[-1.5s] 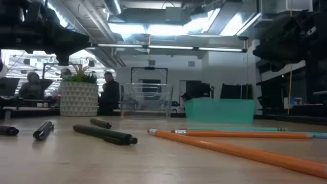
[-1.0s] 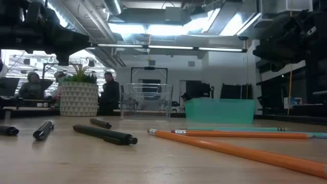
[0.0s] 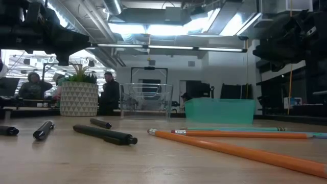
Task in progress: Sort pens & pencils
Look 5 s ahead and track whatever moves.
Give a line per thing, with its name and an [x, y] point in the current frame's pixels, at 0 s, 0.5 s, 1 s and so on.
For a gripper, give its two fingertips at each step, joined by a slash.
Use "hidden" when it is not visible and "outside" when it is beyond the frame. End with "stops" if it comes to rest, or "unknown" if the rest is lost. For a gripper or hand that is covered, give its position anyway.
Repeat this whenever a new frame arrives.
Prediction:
robot's left gripper: [91, 45]/[89, 40] [91, 45]/[89, 40] [91, 45]/[89, 40] [91, 45]/[89, 40] [91, 47]/[90, 42] [92, 39]/[90, 31] [94, 31]/[91, 20] [112, 25]/[106, 16] [120, 42]/[115, 35] [122, 40]/[118, 33] [122, 39]/[118, 33]
robot's right gripper: [256, 51]/[253, 54] [256, 51]/[253, 54] [256, 47]/[253, 51] [257, 42]/[252, 48] [252, 39]/[250, 45] [254, 32]/[250, 41] [253, 50]/[245, 58] [264, 70]/[252, 78] [287, 111]/[269, 113] [282, 135]/[264, 132] [286, 142]/[273, 139]

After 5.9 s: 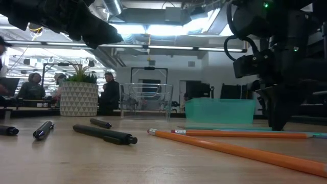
green pencil: [233, 128] [233, 128] [234, 128] [234, 128] [232, 127] [229, 110] [225, 89] [221, 77] [220, 103] [220, 119] [220, 119]
robot's right gripper: [277, 140]/[277, 140] [273, 124]/[272, 124] [272, 119]/[265, 120] [279, 143]/[268, 138] [278, 142]/[277, 141] [276, 131]/[276, 131] [258, 102]/[257, 102] [240, 83]/[240, 84] [232, 86]/[236, 88] [217, 70]/[220, 75] [237, 62]/[235, 70]

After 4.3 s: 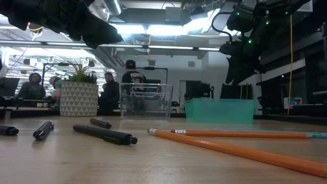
light blue pencil: [275, 133] [275, 133] [275, 133] [275, 133] [275, 133] [275, 127] [274, 121] [270, 112] [253, 98] [236, 84] [222, 91]
robot's right gripper: [225, 83]/[231, 85] [224, 59]/[224, 68] [273, 66]/[264, 74] [317, 102]/[299, 105] outside/[311, 132] outside/[313, 149] [318, 152]/[317, 151] [288, 117]/[287, 117] [247, 72]/[248, 72] [230, 76]/[230, 76] [227, 81]/[230, 82]

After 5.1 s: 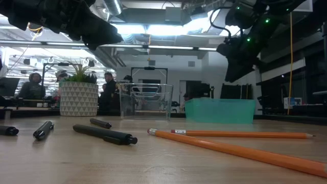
light blue pencil: [221, 109] [222, 119] stops
robot's right gripper: [225, 82]/[229, 83] [217, 78]/[222, 82] [227, 62]/[226, 68] [244, 67]/[236, 76] [264, 104]/[247, 108] [325, 149]/[291, 143] [317, 156]/[292, 149] [302, 154]/[300, 153] [277, 112]/[277, 112] [275, 105]/[272, 106] [281, 103]/[269, 107]

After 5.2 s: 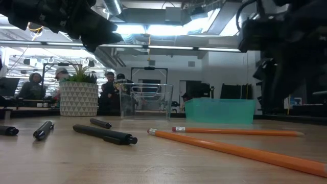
orange pencil: [238, 131] [238, 131] [238, 131] [238, 131] [243, 131] [257, 130] stops
robot's right gripper: [270, 109]/[261, 113] [215, 113]/[208, 114] [183, 138]/[180, 133] [183, 151]/[182, 148] [189, 138]/[189, 138] [199, 99]/[199, 99] [213, 103]/[209, 103] [260, 118]/[249, 116] [281, 139]/[265, 134] [277, 149]/[264, 143] [263, 146]/[262, 146]

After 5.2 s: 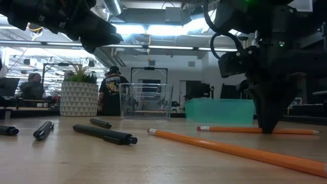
orange pencil: [259, 130] [245, 128] [231, 125] [228, 123] [228, 123] [230, 123] [229, 124] [229, 124] [229, 124] [227, 124] [225, 124]
robot's left gripper: [121, 41]/[117, 31] [121, 41]/[117, 31] [121, 41]/[118, 31] [122, 51]/[119, 42] stops
robot's right gripper: [262, 147]/[262, 146] [248, 126]/[248, 126] [246, 120]/[245, 119] [251, 121]/[251, 119] [239, 118]/[240, 117] [244, 125]/[244, 125] [251, 125]/[251, 125] [234, 109]/[233, 109] [233, 113]/[233, 115] [230, 124]/[234, 122] [238, 138]/[236, 134]

